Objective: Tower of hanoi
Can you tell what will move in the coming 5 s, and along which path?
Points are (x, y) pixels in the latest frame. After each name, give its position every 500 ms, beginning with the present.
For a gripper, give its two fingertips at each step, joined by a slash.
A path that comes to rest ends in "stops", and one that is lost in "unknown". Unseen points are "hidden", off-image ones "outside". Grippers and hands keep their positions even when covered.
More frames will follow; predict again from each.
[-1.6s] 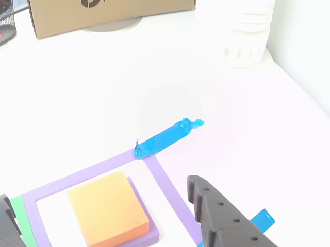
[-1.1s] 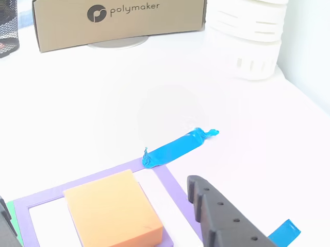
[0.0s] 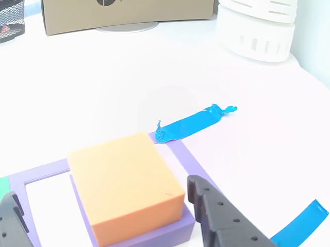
orange block: (126, 189) (132, 183) (138, 177) (142, 174) (142, 173) (142, 173) (142, 173) (142, 173) (142, 173) (142, 173) (141, 170)
red cube: hidden hidden hidden hidden hidden hidden (47, 147) (41, 151) hidden hidden hidden
green block: hidden hidden hidden hidden hidden hidden (51, 156) (46, 161) (2, 180) hidden hidden
robot gripper: (12, 192)/(192, 177) (41, 187)/(193, 177) (70, 182)/(194, 177) (88, 179)/(195, 177) stops

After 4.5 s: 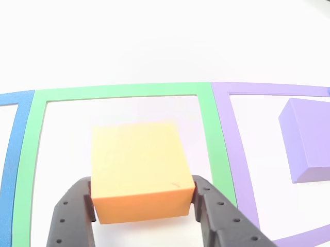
orange block: (142, 173) (141, 170) (140, 193) (150, 199) (177, 150) (200, 132) (215, 148) (237, 179) (271, 233) (285, 243) (304, 244)
red cube: hidden hidden hidden (3, 168) (55, 125) (97, 102) (109, 111) (115, 134) (110, 179) (107, 195) (117, 198)
green block: hidden hidden hidden (9, 183) (58, 137) (97, 112) (109, 121) (113, 147) (108, 197) (105, 217) (114, 222)
robot gripper: (88, 179)/(195, 177) (88, 179)/(195, 177) (60, 182)/(193, 177) (98, 180)/(192, 177) (148, 178)/(192, 177) (133, 179)/(192, 177) (94, 180)/(192, 177) (62, 181)/(192, 177) (39, 185)/(192, 177) (39, 185)/(192, 177) (43, 184)/(192, 177)

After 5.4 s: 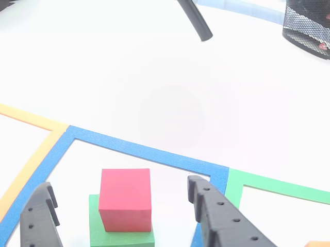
orange block: (319, 245) (321, 244) (324, 243) (326, 243) hidden hidden hidden (164, 201) (115, 185) (73, 194) (32, 242)
red cube: (125, 200) (135, 194) (145, 189) (157, 190) (163, 194) stops
green block: (122, 226) (130, 222) (139, 219) (149, 219) (156, 229) (150, 239) (123, 219) (81, 186) (33, 191) (8, 193) hidden
robot gripper: (46, 183)/(192, 177) (70, 181)/(192, 177) (94, 179)/(192, 177) (120, 178)/(193, 177) (131, 178)/(193, 177) stops

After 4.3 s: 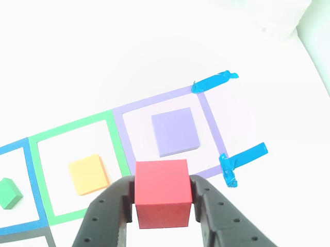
orange block: (89, 175) (48, 223) hidden hidden hidden hidden hidden hidden (191, 118) (207, 140) (233, 177)
red cube: (163, 194) (163, 194) (163, 194) (163, 194) (163, 194) (158, 198) (179, 184) (220, 156) (262, 128) hidden hidden
green block: (8, 193) hidden hidden hidden hidden hidden hidden hidden (96, 101) (99, 117) (103, 143)
robot gripper: (131, 178)/(193, 177) (131, 178)/(193, 177) (131, 178)/(193, 177) (131, 178)/(193, 177) (131, 178)/(193, 177) (92, 180)/(192, 177) (84, 181)/(192, 177) (114, 180)/(192, 177) (144, 179)/(192, 177) (122, 182)/(192, 177) (66, 186)/(192, 177)

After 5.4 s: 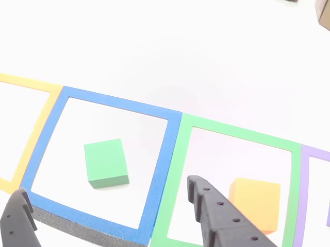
orange block: (254, 206) (283, 217) (306, 227) (312, 232) (322, 239) (327, 243) hidden hidden hidden (249, 191) (194, 140)
green block: (107, 164) (116, 171) (120, 179) (107, 189) (123, 198) (137, 203) (147, 203) (154, 203) stops
robot gripper: (22, 189)/(192, 177) (19, 190)/(192, 177) (17, 191)/(192, 177) (18, 190)/(192, 177) (27, 188)/(192, 177) (51, 184)/(192, 177) (91, 179)/(192, 177) (110, 178)/(193, 177) stops

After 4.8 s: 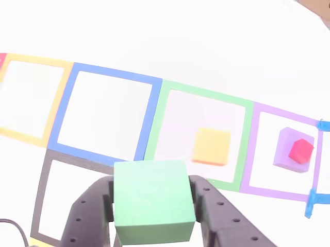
orange block: (211, 147) (173, 132) (157, 164) (152, 213) (145, 216) (143, 216) (142, 217) (144, 219) (141, 225) (126, 203) (105, 170)
red cube: (301, 151) (262, 122) (287, 137) (311, 191) (315, 172) (319, 163) (322, 157) (324, 163) (324, 167) (284, 147) (230, 118)
green block: (154, 203) (154, 203) (154, 203) (154, 203) (154, 203) (154, 203) (154, 203) (154, 202) (153, 205) (134, 185) (110, 156)
robot gripper: (110, 178)/(193, 177) (110, 178)/(193, 177) (110, 178)/(193, 177) (110, 178)/(193, 177) (110, 178)/(193, 177) (110, 178)/(193, 177) (110, 178)/(193, 177) (110, 178)/(193, 177) (74, 180)/(192, 177) (86, 181)/(192, 177) (120, 180)/(192, 177)

